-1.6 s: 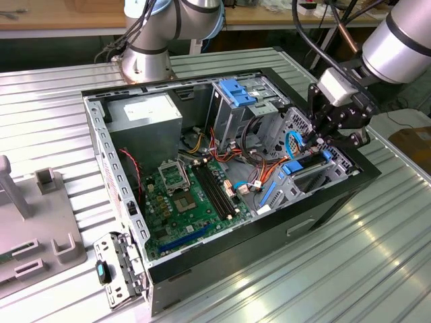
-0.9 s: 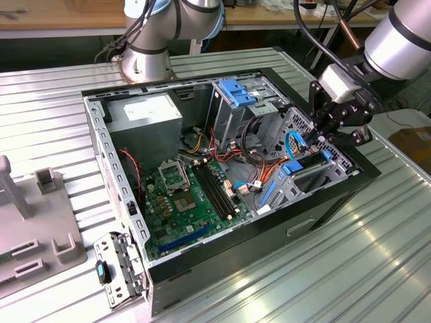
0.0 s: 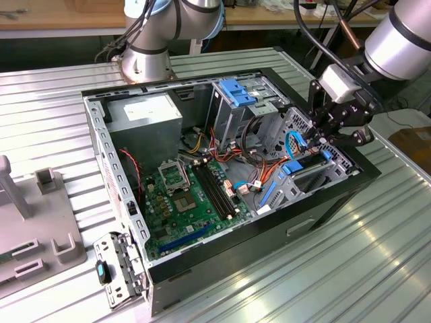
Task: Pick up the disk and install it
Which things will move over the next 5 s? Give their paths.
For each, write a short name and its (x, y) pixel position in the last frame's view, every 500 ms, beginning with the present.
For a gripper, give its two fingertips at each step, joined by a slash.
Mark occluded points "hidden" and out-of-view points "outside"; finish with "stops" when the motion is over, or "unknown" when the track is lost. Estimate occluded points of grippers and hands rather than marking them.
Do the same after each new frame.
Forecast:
gripper: (310, 136)/(314, 142) (308, 133)/(316, 145) (304, 132)/(311, 145) (304, 135)/(312, 147) (303, 136)/(311, 149) (301, 135)/(309, 147) (302, 136)/(308, 147) (304, 140)/(306, 143) stops

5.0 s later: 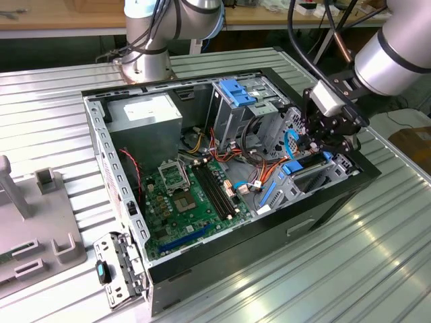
gripper: (303, 142)/(305, 145) (304, 145)/(306, 147) (306, 146)/(308, 149) (307, 147)/(309, 150) (310, 150)/(312, 152) stops

